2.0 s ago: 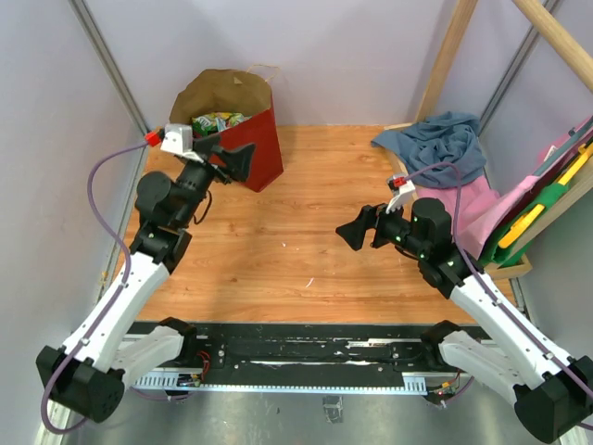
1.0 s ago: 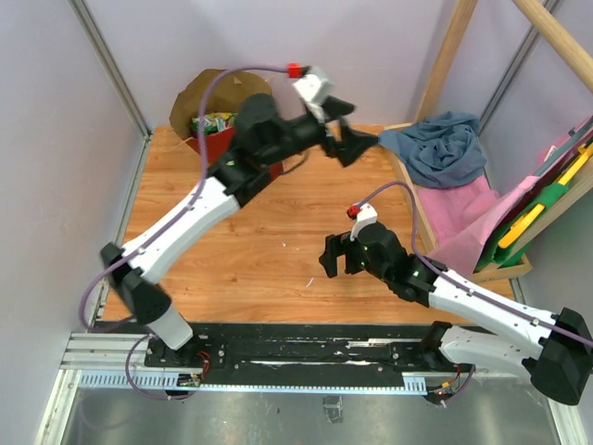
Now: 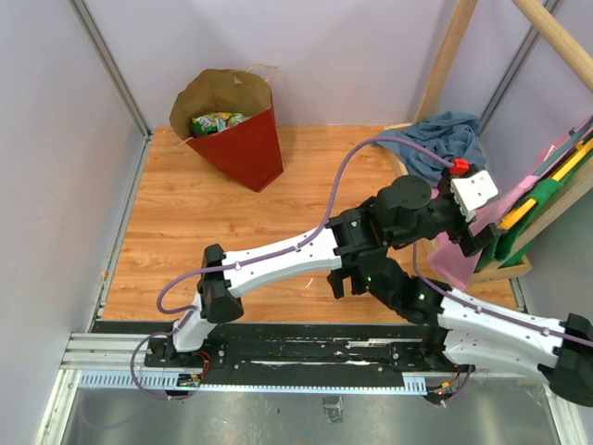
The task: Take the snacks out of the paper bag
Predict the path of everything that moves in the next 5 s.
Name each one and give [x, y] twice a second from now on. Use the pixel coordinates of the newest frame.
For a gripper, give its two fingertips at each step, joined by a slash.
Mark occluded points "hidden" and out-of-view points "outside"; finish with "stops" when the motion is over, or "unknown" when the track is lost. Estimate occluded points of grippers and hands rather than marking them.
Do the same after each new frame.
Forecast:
robot's left gripper: [483, 184]/[507, 227] [265, 84]/[307, 104] [261, 119]/[301, 137] [277, 120]/[312, 138] [291, 119]/[323, 140] [321, 135]/[344, 159] [319, 136]/[342, 162] [372, 156]/[389, 189] [465, 181]/[482, 224] [502, 195]/[514, 243] [519, 201]/[541, 247]
robot's right gripper: [328, 276]/[358, 264] [307, 256]/[346, 231] [390, 178]/[449, 167] [393, 80]/[460, 70] [459, 106]/[526, 110] [453, 90]/[517, 95] [449, 102]/[498, 112] [480, 109]/[539, 121] [524, 104]/[587, 125] [539, 113]/outside [552, 124]/outside

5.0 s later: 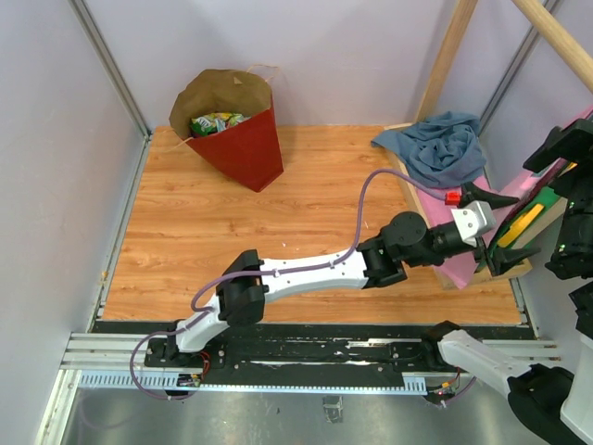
green tank top on yellow hanger: [536, 211] [530, 213] [535, 211] [536, 211] [536, 211] [530, 208] [520, 201] [507, 184] [490, 161] [486, 165] [486, 165]
pink shirt on hanger: [484, 211] [480, 199] [484, 211] [484, 211] [484, 211] [479, 211] [473, 206] [467, 187] [459, 161] [463, 156] [467, 157]
robot's left gripper: [518, 201]/[541, 247] [484, 199]/[516, 236] [476, 182]/[515, 221] [507, 186]/[540, 233] [517, 184]/[551, 229] [499, 176]/[535, 213] [510, 183]/[519, 193] [486, 150]/[494, 157] [454, 111]/[461, 117] [395, 110]/[424, 134] [312, 98]/[349, 130]
robot's right gripper: [552, 124]/outside [540, 125]/outside [534, 125]/outside [535, 127]/outside [530, 128]/outside [523, 130]/[589, 143] [520, 131]/[585, 144] [517, 131]/[582, 144] [489, 136]/[548, 146] [454, 104]/[505, 115] [466, 89]/[508, 108]

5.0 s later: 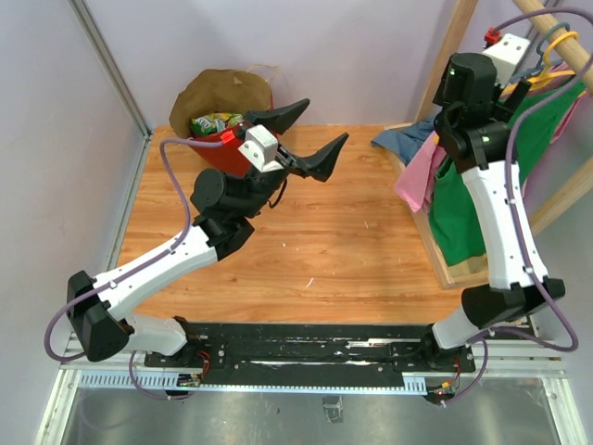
green tank top on yellow hanger: [486, 165] [487, 147] [477, 127] [467, 106] stops
pink shirt on hanger: [467, 158] [475, 141] [466, 125] [456, 109] [453, 108] stops
robot's left gripper: [310, 100]/[347, 131] [284, 111]/[322, 136] [271, 109]/[309, 128] [252, 102]/[290, 112] [229, 122]/[265, 128] [223, 143]/[258, 144] [204, 143]/[239, 135] [195, 147]/[218, 129] [210, 143]/[228, 122] [203, 133]/[222, 111] [186, 105]/[214, 90]
robot's right gripper: [461, 89]/[503, 107] [443, 74]/[470, 82] [430, 54]/[449, 55] [408, 43]/[444, 41] [428, 58]/[467, 64] [381, 115]/[401, 113] [392, 112]/[404, 111] [391, 100]/[392, 105] [397, 100]/[398, 99] stops

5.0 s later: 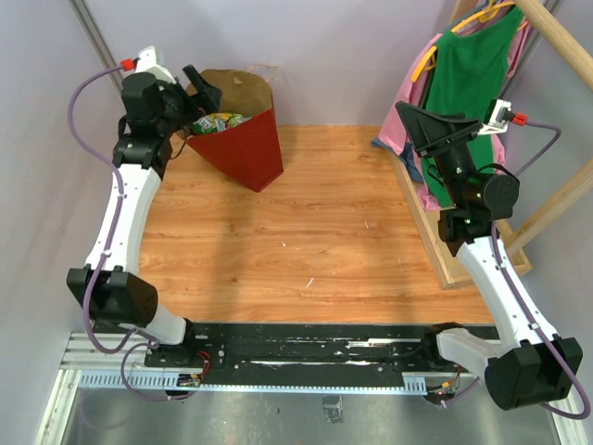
red paper bag of snacks: [232, 128] [232, 128] [232, 128] [232, 127] [240, 128] [251, 130] [258, 132] stops
robot's left gripper: [192, 102]/[222, 91] [245, 92]/[276, 101] [244, 117]/[271, 129] [260, 124]/[262, 124] [281, 128]/[281, 128] [304, 124]/[304, 124] [295, 103]/[326, 111] [253, 86]/[289, 94] [196, 100]/[235, 101] [153, 101]/[189, 92] [178, 100]/[210, 98]
robot's right gripper: [400, 102]/[399, 101] [400, 104]/[398, 102] [403, 103]/[399, 101] [403, 108]/[397, 109] [406, 116]/[401, 112] [408, 118]/[400, 115] [410, 119]/[396, 116] [400, 122]/[387, 122] [407, 126]/[390, 121] [318, 119]/[341, 118] [280, 132]/[312, 123]

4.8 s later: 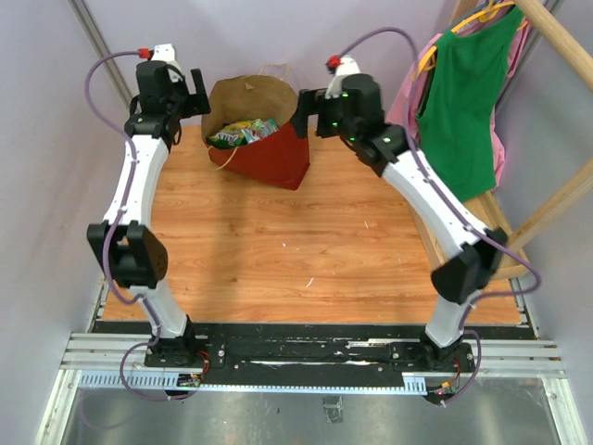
red paper bag of snacks: [258, 132] [258, 132] [258, 132] [258, 132] [258, 132] [265, 137] [277, 146] [281, 152] stops
robot's left gripper: [171, 103]/[204, 98] [185, 93]/[214, 93] [194, 92]/[213, 95] [191, 94]/[222, 98] [207, 97]/[217, 99] [222, 113]/[222, 113] [238, 139]/[238, 139] [245, 155]/[246, 155] [244, 153]/[245, 153] [242, 152]/[243, 152] [240, 150]/[241, 150]
robot's right gripper: [292, 121]/[324, 115] [279, 127]/[310, 117] [277, 122]/[308, 114] [286, 129]/[311, 122] [303, 123]/[313, 120] [315, 124]/[317, 123] [340, 125]/[341, 124] [344, 136]/[359, 132] [325, 131]/[353, 122] [299, 128]/[327, 117] [309, 143]/[322, 137]

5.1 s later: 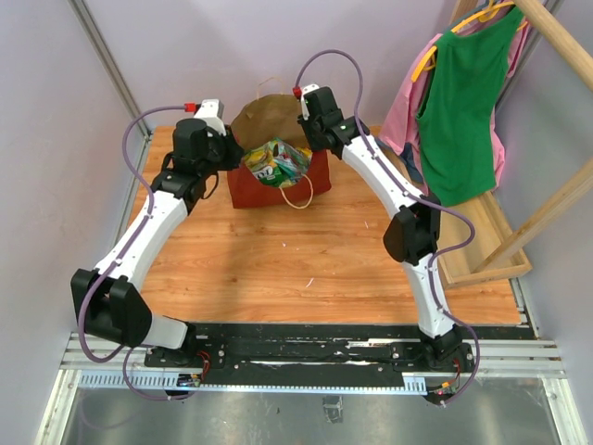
red paper bag of snacks: [279, 152] [279, 152] [279, 152] [280, 155] [292, 162] [297, 151] [302, 139] [296, 175] [294, 198] [296, 214] [296, 209]
robot's left gripper: [237, 149]/[243, 149] [222, 129]/[254, 128] [222, 146]/[252, 143] [242, 146]/[242, 146] [248, 150]/[248, 150] [251, 156]/[252, 156] [269, 118]/[269, 118] [236, 176]/[236, 176] [247, 204]/[247, 204] [255, 230]/[255, 230] [260, 217]/[261, 217]
robot's right gripper: [314, 143]/[319, 141] [320, 146]/[320, 146] [323, 149]/[323, 149] [325, 151]/[326, 151] [334, 158]/[334, 157] [339, 151]/[340, 151] [327, 134]/[328, 134] [345, 177]/[347, 176] [333, 208]/[335, 207] [344, 235]/[347, 235] [340, 226]/[343, 225]

